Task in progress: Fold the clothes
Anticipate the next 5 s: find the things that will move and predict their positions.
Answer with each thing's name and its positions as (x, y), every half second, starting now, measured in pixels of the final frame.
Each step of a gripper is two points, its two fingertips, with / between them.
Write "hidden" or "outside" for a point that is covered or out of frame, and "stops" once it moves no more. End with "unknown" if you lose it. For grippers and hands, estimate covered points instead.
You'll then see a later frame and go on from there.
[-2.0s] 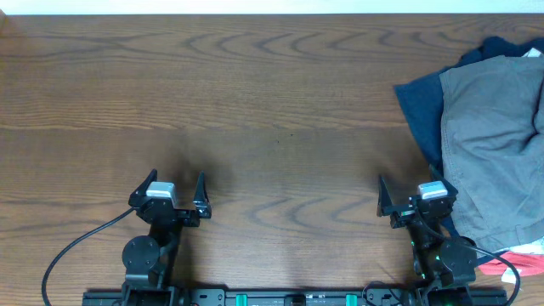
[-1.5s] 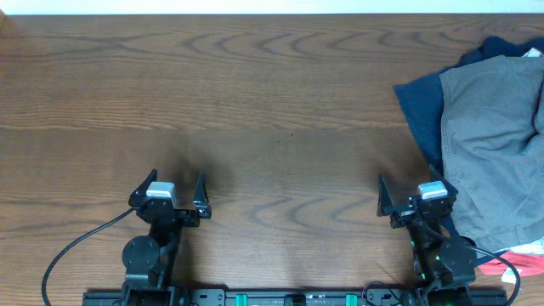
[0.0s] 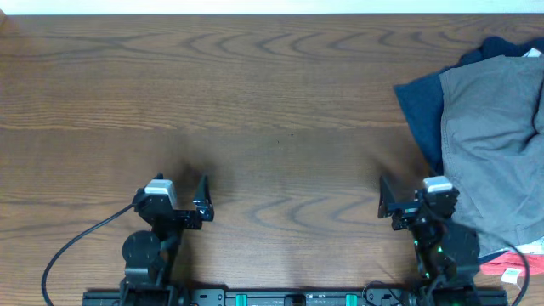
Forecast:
gray shorts: (498, 151) (498, 151) (498, 151) (495, 149) (488, 143) (473, 146) (466, 150) (466, 150) (451, 149) (375, 143) (360, 142)
robot's left gripper: (163, 176)/(205, 177) (160, 172)/(204, 169) (164, 175)/(207, 170) (165, 175)/(207, 170) (165, 174)/(207, 169) (165, 173)/(207, 168) (166, 174)/(208, 169) (166, 174)/(208, 169) (166, 174)/(208, 169) (168, 174)/(210, 169) (211, 172)/(247, 167)
robot's right gripper: (383, 177)/(428, 171) (393, 155)/(440, 154) (431, 142)/(473, 150) (456, 150)/(456, 150) (461, 96)/(461, 96) (322, 125)/(323, 124) (323, 142)/(343, 139) (340, 140)/(367, 144) (352, 136)/(352, 136) (268, 125)/(293, 120) (364, 121)/(408, 129)

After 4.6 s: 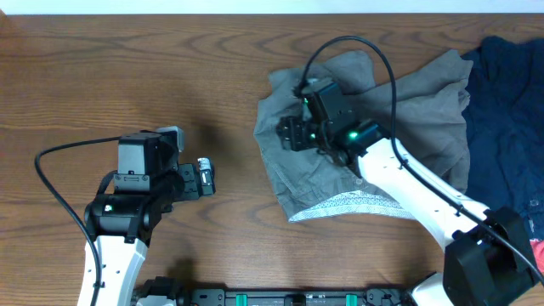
gray shorts: (360, 142) (360, 142) (358, 144) (341, 144) (261, 132) (241, 129) (241, 129) (240, 129) (235, 129) (227, 134) (224, 136)
robot's left gripper: (172, 173)/(213, 169) (226, 174)/(261, 170) (276, 203)/(304, 195) (241, 215)/(242, 215) (145, 107)/(149, 105) (151, 172)/(186, 152) (200, 223)/(232, 200) (218, 241)/(240, 210) (211, 222)/(211, 221) (181, 226)/(181, 225) (180, 229)/(181, 228)
robot's right gripper: (281, 129)/(309, 125) (381, 124)/(426, 135) (400, 134)/(446, 148) (401, 136)/(446, 149) (394, 141)/(439, 154) (384, 149)/(428, 161) (380, 150)/(422, 162) (380, 150)/(422, 162) (380, 150)/(422, 162) (348, 165)/(386, 178) (323, 173)/(349, 188)

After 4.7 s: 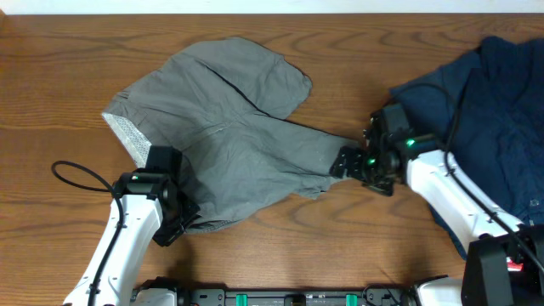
gray shorts: (224, 136) (224, 136) (224, 136) (268, 119) (270, 132) (272, 145) (271, 153) (264, 154) (256, 155) (255, 156) (266, 162)
robot's left gripper: (180, 228)/(181, 227) (180, 229)/(181, 228) (180, 223)/(181, 222) (184, 170)/(185, 169) (190, 209)/(191, 209) (187, 187)/(188, 186) (173, 181)/(173, 180) (162, 185)/(163, 182) (131, 196)/(141, 167) (151, 220)/(174, 184) (155, 199)/(183, 169)
robot's right gripper: (331, 170)/(364, 184) (326, 176)/(350, 192) (340, 170)/(340, 170) (413, 120)/(413, 120) (428, 129)/(428, 129) (391, 78)/(391, 78) (347, 72)/(347, 72) (320, 68)/(324, 67) (333, 80)/(352, 78) (325, 120)/(343, 116) (351, 149)/(357, 149)

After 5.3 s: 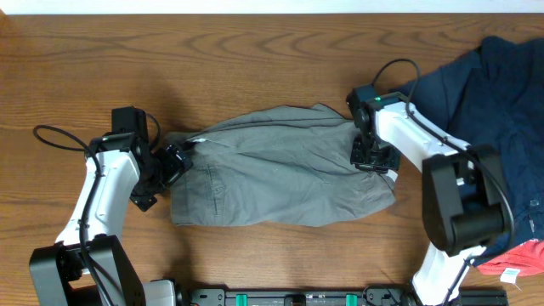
gray shorts: (280, 168) (280, 168) (280, 168) (280, 168) (280, 168) (281, 168) (284, 168) (281, 168) (268, 167) (268, 166) (273, 169)
robot's left gripper: (157, 197)/(187, 169) (188, 165)/(209, 155) (214, 140)/(234, 136) (194, 140)/(216, 127) (157, 153)/(194, 136) (158, 196)/(193, 177) (194, 188)/(200, 185) (195, 194)/(196, 193) (185, 165)/(186, 165) (184, 165)/(185, 165) (213, 168)/(214, 167)
robot's right gripper: (373, 170)/(379, 171) (351, 135)/(359, 135) (334, 115)/(343, 114) (337, 117)/(351, 118) (365, 105)/(388, 107) (358, 147)/(382, 150) (337, 173)/(360, 174) (322, 177)/(330, 177) (274, 177)/(282, 174) (291, 163)/(303, 161) (250, 209)/(260, 206)

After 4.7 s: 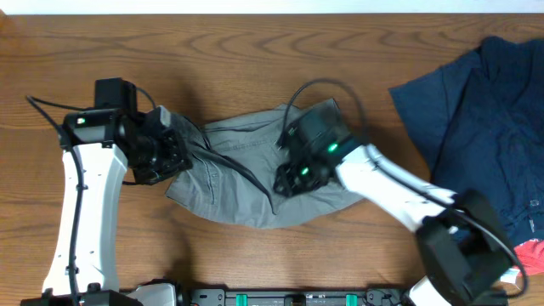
gray shorts: (267, 166) (278, 171) (297, 167) (307, 164) (301, 162) (300, 164) (305, 165) (305, 165) (299, 170) stops
robot's left gripper: (189, 166)/(190, 165) (247, 170)/(247, 170) (256, 170)/(257, 170) (257, 165)/(258, 165) (286, 159)/(287, 159) (312, 160)/(317, 160) (280, 110)/(295, 111) (266, 134)/(282, 134) (252, 178)/(261, 177) (237, 141)/(275, 143) (256, 130)/(287, 142)
robot's right gripper: (275, 191)/(286, 188) (231, 208)/(241, 204) (289, 169)/(305, 167) (369, 177)/(386, 178) (333, 185)/(349, 184) (327, 190)/(344, 189) (368, 145)/(390, 148) (316, 191)/(333, 187) (352, 159)/(370, 161) (347, 152)/(370, 153) (346, 160)/(371, 161)

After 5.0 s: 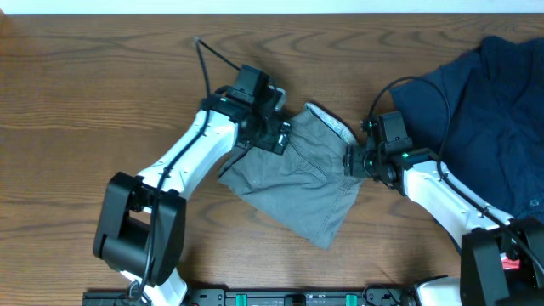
gray shorts: (296, 172) (296, 172) (295, 172) (296, 162) (295, 160) (294, 159) (293, 159) (293, 159) (297, 161) (242, 121) (150, 119)
robot's left gripper: (256, 130)/(287, 142) (272, 130)/(295, 143) (284, 139)/(285, 140) (276, 130)/(277, 130) (256, 122)/(257, 122) (242, 131)/(252, 131) (226, 120)/(254, 120) (240, 126)/(275, 129) (263, 139)/(277, 140) (219, 110)/(220, 110) (82, 129)/(82, 128)
robot's right gripper: (346, 160)/(371, 161) (361, 164)/(387, 169) (356, 168)/(356, 168) (353, 139)/(353, 139) (345, 140)/(345, 140) (356, 142)/(360, 142) (350, 142)/(369, 144) (345, 147)/(372, 150) (354, 141)/(384, 144) (355, 148)/(385, 151) (355, 150)/(385, 153)

